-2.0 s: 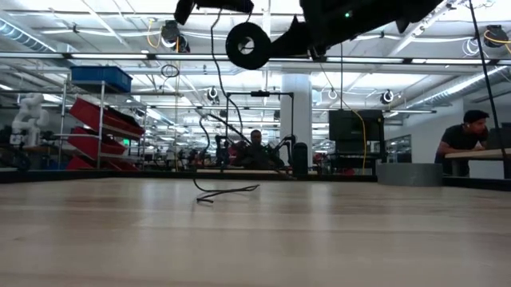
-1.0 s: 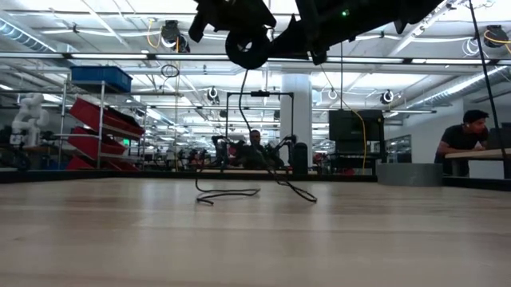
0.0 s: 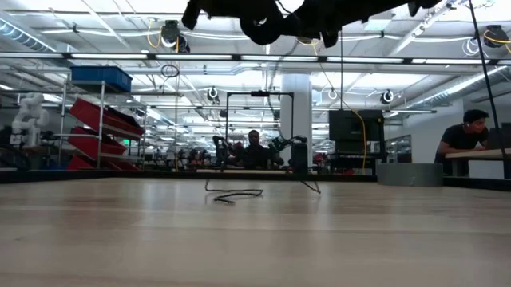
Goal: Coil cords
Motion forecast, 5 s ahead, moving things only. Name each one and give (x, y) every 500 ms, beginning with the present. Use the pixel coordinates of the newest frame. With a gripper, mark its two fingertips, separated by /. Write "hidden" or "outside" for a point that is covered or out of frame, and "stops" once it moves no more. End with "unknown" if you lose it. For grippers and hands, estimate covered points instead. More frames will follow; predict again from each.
black cord: (272, 140) (285, 138) (290, 133) (296, 128) (302, 133) (302, 135) (299, 137) (297, 138) (294, 139) (283, 138) (271, 133)
robot's left gripper: (272, 13)/(278, 6) (299, 27)/(309, 17) outside (338, 15)/(347, 12) (328, 1)/outside (326, 31)/(340, 26) (328, 43)/(339, 39) (328, 48)/(329, 48) (309, 70)/(309, 71) (289, 83)/(289, 83) (267, 68)/(267, 68)
robot's right gripper: (283, 27)/(283, 27) outside outside outside outside outside outside outside outside stops

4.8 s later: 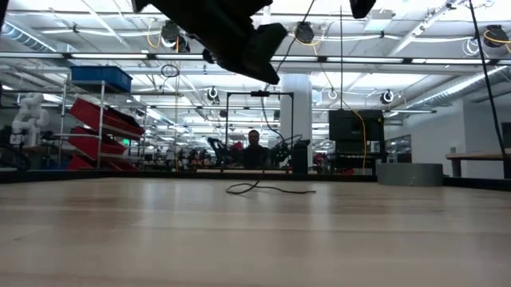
black cord: (275, 136) (263, 128) (296, 141) (315, 152) stops
black spool: hidden hidden (315, 0) (310, 3) (306, 4) (305, 3) (304, 3) (300, 6) (300, 4) (301, 1) (302, 1)
robot's left gripper: (278, 75)/(278, 75) (266, 53)/(266, 53) (252, 61)/(255, 61) outside outside outside outside outside outside outside outside
robot's right gripper: outside outside outside (324, 8)/(324, 8) (321, 12)/(321, 12) (320, 2)/(320, 2) (320, 3)/(320, 3) outside/(327, 3) outside outside outside

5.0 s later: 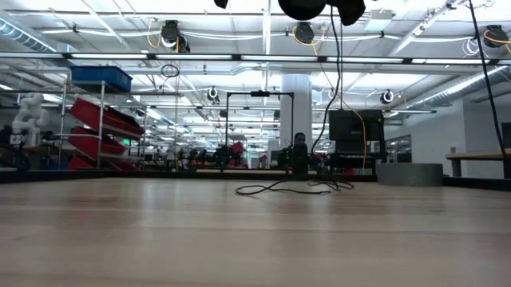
black cord: (311, 151) (313, 149) (312, 148) (311, 144) (315, 137) (317, 136) (318, 136) (310, 134) (301, 131) (275, 120) (252, 110)
robot's left gripper: outside outside outside outside outside (320, 5)/outside (336, 27)/(346, 17) (336, 56)/(346, 49) (318, 55)/(318, 54) (277, 4)/(277, 4) (243, 31)/(243, 31)

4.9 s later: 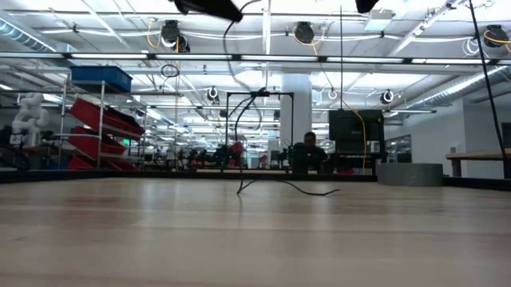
black cord: (252, 110) (256, 109) (262, 108) (274, 111) (270, 120) (244, 128) (250, 154) (253, 162) stops
robot's left gripper: (246, 24)/(246, 24) (253, 18)/(253, 18) (256, 28)/(256, 28) (286, 35)/(286, 35) (269, 49)/(269, 49) (245, 32)/(245, 26) outside (320, 23)/(330, 8) (334, 30)/(356, 11) (338, 30)/(360, 11) (343, 31)/(361, 15)

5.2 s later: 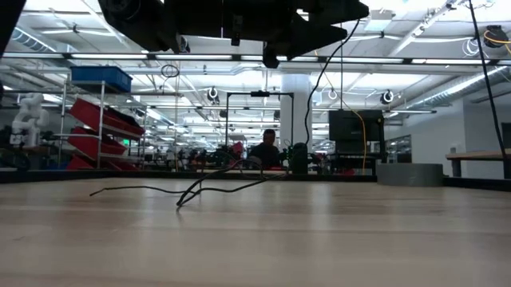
black cord: (254, 162) (254, 162) (254, 162) (255, 168) (236, 162) (213, 142) (215, 135) (217, 128) (224, 136) (224, 141) (230, 140)
black spool: hidden hidden hidden hidden hidden hidden hidden (284, 19) (266, 28) (265, 19) hidden
robot's left gripper: (345, 35)/(361, 19) (347, 35)/(360, 22) (351, 35)/(355, 31) (351, 42)/(351, 41) (303, 43)/(303, 43) (259, 34)/(259, 34) outside outside outside (301, 20)/(302, 19) (300, 21)/(305, 13)
robot's right gripper: outside outside outside outside outside outside outside (299, 19)/(299, 19) (281, 32)/(281, 32) (285, 18)/(285, 18) outside

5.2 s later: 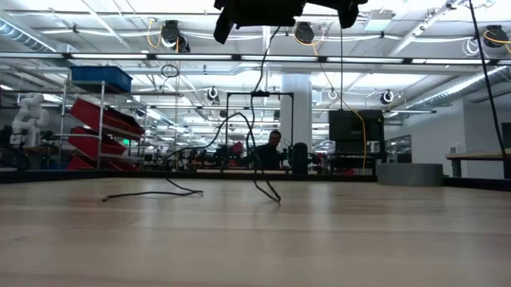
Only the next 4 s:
black cord: (236, 140) (264, 131) (270, 130) stops
robot's left gripper: (296, 25)/(302, 18) (294, 46)/(299, 40) (319, 66)/(325, 63) (322, 52)/(326, 50) (308, 53)/(318, 49) (294, 53)/(299, 46) (302, 68)/(308, 62) (305, 66)/(310, 61) (316, 70)/(322, 65)

